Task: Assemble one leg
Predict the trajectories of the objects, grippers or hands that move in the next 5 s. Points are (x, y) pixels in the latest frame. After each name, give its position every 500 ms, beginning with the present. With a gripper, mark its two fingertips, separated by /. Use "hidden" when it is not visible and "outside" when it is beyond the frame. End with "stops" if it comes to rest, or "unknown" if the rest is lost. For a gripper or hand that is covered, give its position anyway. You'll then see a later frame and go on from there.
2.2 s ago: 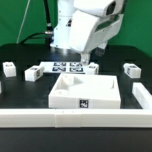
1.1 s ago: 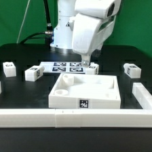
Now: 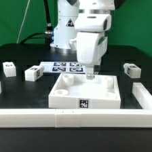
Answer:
white square tabletop: (85, 92) (85, 92) (85, 92) (83, 91) (90, 94) (100, 98) (106, 100) (109, 100) stops
gripper: (92, 78)/(96, 72) (96, 85)/(98, 78) (96, 84)/(97, 81) (97, 82)/(97, 82) (97, 83)/(97, 82) (99, 85)/(99, 84) (109, 87)/(108, 87) (110, 90)/(107, 84) (111, 92)/(106, 83) (111, 74)/(108, 67) (120, 64)/(120, 58)

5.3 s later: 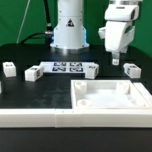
white table leg with tags: (132, 70) (132, 70) (132, 70) (132, 70) (132, 70) (132, 70) (131, 70) (128, 65) (123, 55) (117, 51) (112, 48)
gripper: (118, 64)/(122, 59) (120, 64)/(135, 61) (126, 64)/(142, 60) (126, 63)/(142, 61) (124, 69)/(141, 67) (123, 71)/(140, 70) (127, 71)/(135, 70) (127, 71)/(134, 70) (116, 52)/(124, 50) (118, 56)/(126, 55) (106, 49)/(115, 48)

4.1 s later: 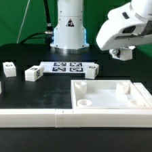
white square tabletop: (109, 100) (109, 100) (109, 100) (109, 100) (109, 100) (109, 100) (109, 100) (109, 100) (109, 100) (108, 99) (107, 97)
white table leg with tags: (121, 53) (116, 50) (114, 49) (122, 53) (131, 62) (135, 63) (137, 68) (135, 76) (140, 81) (140, 84) (137, 86)
gripper: (117, 54)/(125, 52) (116, 57)/(124, 55) (105, 50)/(114, 49) (111, 52)/(120, 52) (124, 61)/(134, 60) (126, 61)/(137, 60) (130, 70)/(141, 69) (129, 74)/(139, 73) (134, 79)/(146, 78) (137, 83)/(148, 81) (130, 86)/(140, 84)

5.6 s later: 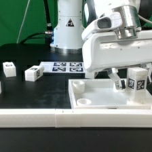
white square tabletop: (107, 99) (107, 99) (107, 99) (107, 99) (107, 99) (108, 99) (108, 98) (109, 99) (109, 99) (110, 99) (110, 100)
white table leg with tags: (137, 86) (137, 86) (137, 86) (137, 86) (137, 86) (140, 86) (140, 86) (140, 87) (139, 87) (140, 87) (142, 88)
gripper: (126, 88)/(142, 85) (122, 89)/(146, 85) (123, 74)/(148, 70) (127, 78)/(151, 72) (129, 78)/outside (135, 77)/(147, 73) (133, 77)/(147, 74) (133, 77)/(148, 77) (131, 77)/(151, 78) (130, 78)/outside (136, 79)/outside

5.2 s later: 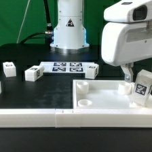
white square tabletop: (110, 100) (110, 100) (110, 100) (110, 100) (110, 99) (107, 97) (108, 100) (110, 100) stops
white table leg with tags: (142, 89) (143, 89) (143, 89) (143, 89) (141, 88) (135, 88) (135, 89) (136, 89) (138, 88) (140, 89) (140, 89)
gripper: (133, 81)/outside (127, 82)/(147, 74) (134, 84)/(151, 75) (137, 84)/(148, 75) (139, 82)/(145, 77) (127, 82)/(139, 78) (126, 81)/(141, 80) (131, 81)/(145, 82) (138, 80)/(148, 83) (137, 79)/(149, 83) (127, 80)/outside

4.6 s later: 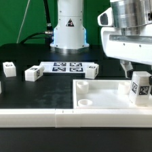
gripper: (133, 79)/(151, 83) (126, 80)/outside (124, 82)/outside (132, 81)/(145, 80) (132, 81)/(146, 81) (134, 80)/(147, 82) (137, 80)/(146, 83) (132, 78)/outside (126, 81)/outside (129, 82)/outside (129, 83)/outside

